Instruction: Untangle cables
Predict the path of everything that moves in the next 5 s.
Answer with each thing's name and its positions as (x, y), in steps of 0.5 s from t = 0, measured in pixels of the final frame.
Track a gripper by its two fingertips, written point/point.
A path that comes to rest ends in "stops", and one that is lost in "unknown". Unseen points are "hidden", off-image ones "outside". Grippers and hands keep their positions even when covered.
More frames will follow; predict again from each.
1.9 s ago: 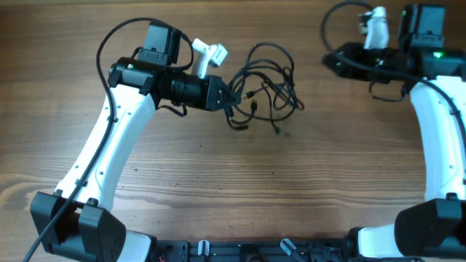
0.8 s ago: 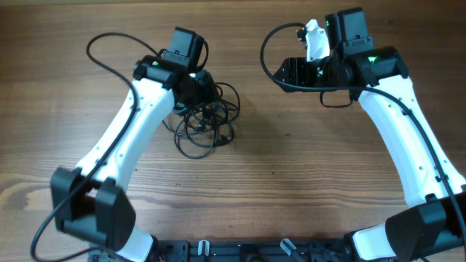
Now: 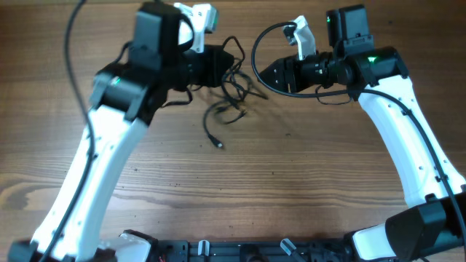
black cable with gold plug: (230, 89) (217, 73) (191, 76) (186, 73) (205, 76) (294, 70) (374, 111) (435, 153) stops
long black cable: (230, 91) (217, 87) (208, 124) (216, 135) stops
black cable with silver plugs: (224, 106) (224, 98) (213, 120) (221, 128) stops
robot's left gripper: (232, 59)/(232, 59) (220, 23)/(220, 23) outside outside outside (159, 52)/(185, 17) (160, 71)/(191, 42) (161, 71)/(192, 42) (174, 93)/(206, 81) (213, 99)/(230, 108) (211, 44)/(212, 44)
robot's right gripper: (259, 77)/(273, 72) (233, 73)/(249, 69) (244, 61)/(257, 65) (213, 81)/(219, 50) (204, 53)/(210, 29) (302, 24)/(303, 24) outside outside (400, 51)/(416, 74) (350, 64)/(379, 78) (332, 64)/(362, 74)

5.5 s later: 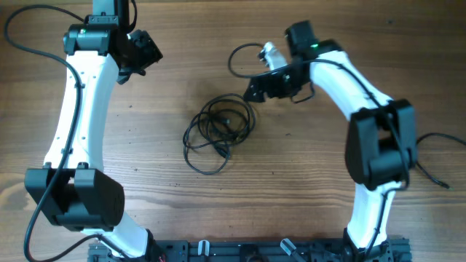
long black cable: (218, 134) (235, 126) (293, 98) (309, 93) (309, 89) (334, 84) (347, 90) (335, 105) (386, 106) (335, 22) (433, 53)
black cable with silver plugs: (222, 126) (237, 124) (291, 111) (302, 107) (297, 106) (244, 83) (200, 86) (192, 114) (115, 116) (218, 108) (247, 119)
robot's left gripper: (132, 70)/(155, 55) (137, 72)/(159, 57) (149, 68)/(165, 59) (215, 85)/(238, 79) (248, 113)/(265, 105) (235, 118)/(235, 118) (100, 70)/(100, 70) (80, 96)/(80, 96) (37, 118)/(37, 118) (200, 92)/(200, 92) (243, 108)/(243, 108)
robot's right gripper: (246, 97)/(267, 94) (216, 112)/(216, 112) (282, 52)/(282, 52) (298, 56)/(298, 56) (297, 56)/(297, 56) (327, 55)/(327, 55) (421, 67)/(421, 67) (391, 71)/(391, 71) (416, 73)/(416, 73) outside outside

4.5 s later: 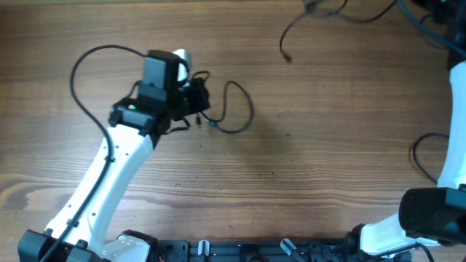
long black cable: (331, 16) (440, 56) (451, 62) (438, 70) (433, 74) (433, 74) (433, 74) (433, 74) (433, 74) (433, 74) hidden
black cable with silver plugs: (226, 108) (249, 120) (253, 122) (249, 121) (239, 121) (244, 117) (249, 116) (278, 65) (379, 31) (375, 25) (374, 22)
robot's left gripper: (206, 93)/(206, 93) (243, 108)/(243, 108) (243, 108)/(243, 108) (243, 107)/(243, 107) (226, 79)/(226, 79) (224, 50)/(224, 50) (223, 50)/(223, 49) (208, 90)/(225, 67) (206, 91)/(225, 74) (209, 94)/(233, 76) (182, 116)/(211, 95)
robot's right gripper: outside outside (446, 41)/outside (391, 29)/(420, 43) (297, 62)/(323, 44) (257, 91)/(267, 56) (231, 74)/(231, 74) outside outside (374, 1)/(400, 19) (314, 9)/(358, 8)

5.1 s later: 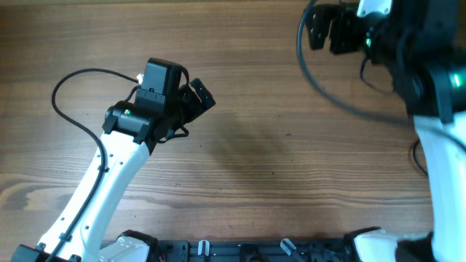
robot's left gripper: (180, 117)/(210, 95) (179, 116)/(208, 95) (179, 117)/(208, 95) (179, 117)/(208, 95) (179, 117)/(208, 95) (179, 117)/(208, 95) (172, 119)/(203, 98) (155, 117)/(188, 114) (135, 136)/(171, 140) stops
robot's right gripper: (306, 14)/(353, 9) (300, 65)/(348, 54) (301, 81)/(345, 68) (321, 127)/(361, 117) (316, 140)/(354, 132) stops

